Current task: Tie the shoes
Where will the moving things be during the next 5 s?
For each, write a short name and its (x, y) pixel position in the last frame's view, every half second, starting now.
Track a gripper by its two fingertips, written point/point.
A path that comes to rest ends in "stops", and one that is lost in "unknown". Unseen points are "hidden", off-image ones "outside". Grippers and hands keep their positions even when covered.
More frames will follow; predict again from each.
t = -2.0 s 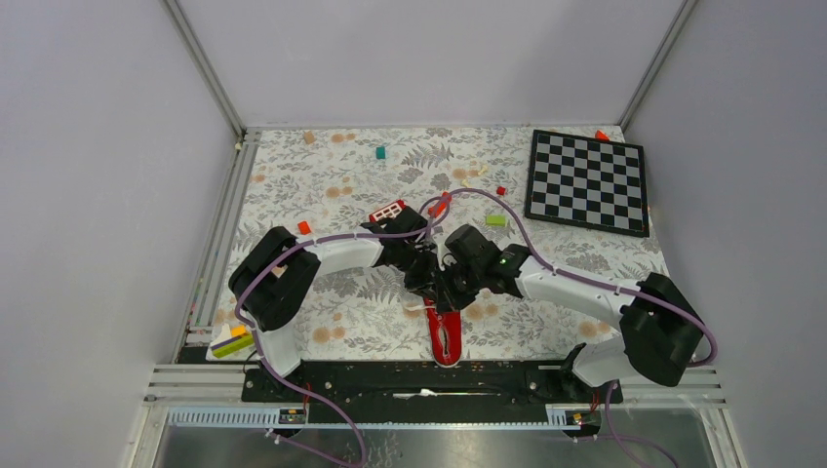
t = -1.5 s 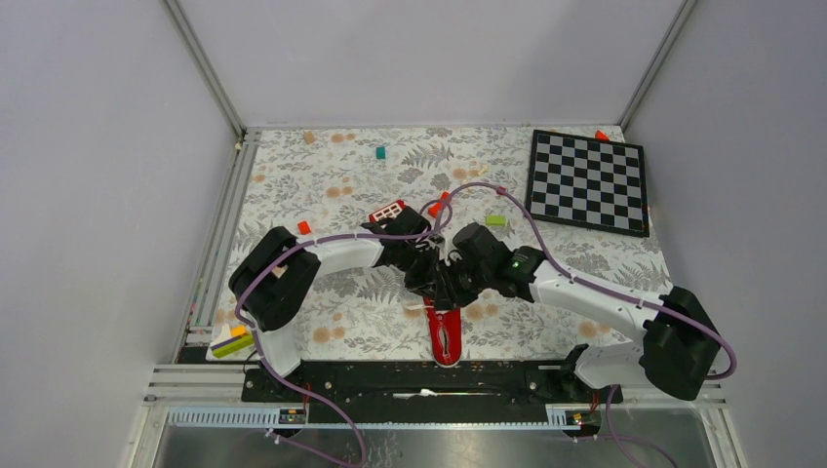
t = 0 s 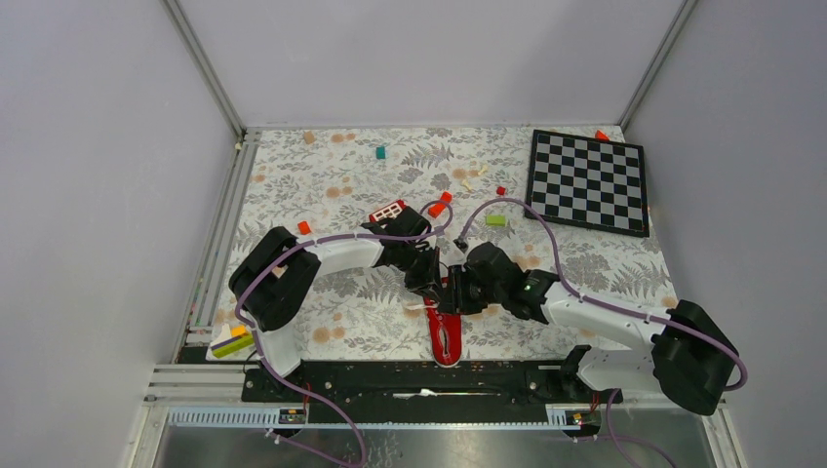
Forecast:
robot's right gripper: (438, 309)/(445, 308) (440, 313)/(446, 312) (439, 313)/(446, 312) (441, 311)/(445, 311) (442, 311)/(442, 311) (445, 318)/(445, 318) (437, 318)/(437, 318) (427, 319)/(428, 319) (437, 319)/(444, 318) (439, 315)/(448, 316) (441, 315)/(441, 315)

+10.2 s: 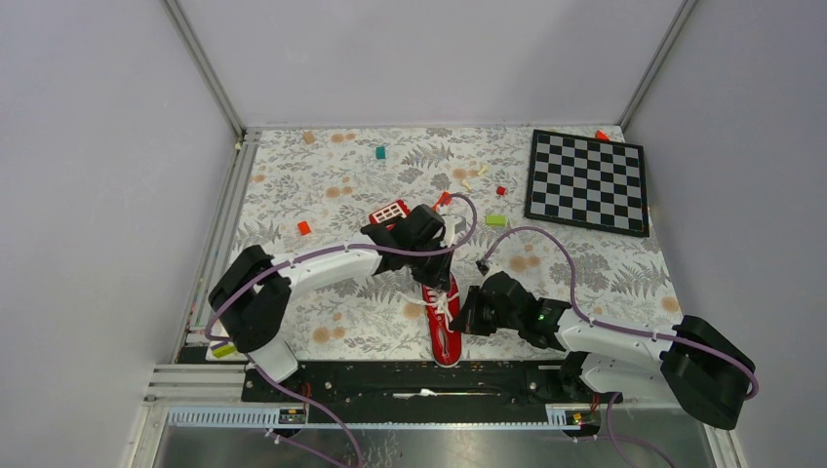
robot's left gripper: (449, 289)/(449, 289) (439, 287)/(439, 287) (427, 289)/(427, 289) (416, 295)/(416, 295) (418, 299)/(418, 299) (426, 307)/(426, 307) stops
robot's right gripper: (450, 326)/(450, 326) (451, 324)/(451, 324) (455, 321)/(455, 321) (461, 327)/(461, 327) (457, 327)/(457, 327) (452, 326)/(460, 325) (440, 300)/(452, 296) (430, 305)/(441, 301) (431, 301)/(432, 301) (431, 295)/(431, 295) (429, 287)/(429, 287)

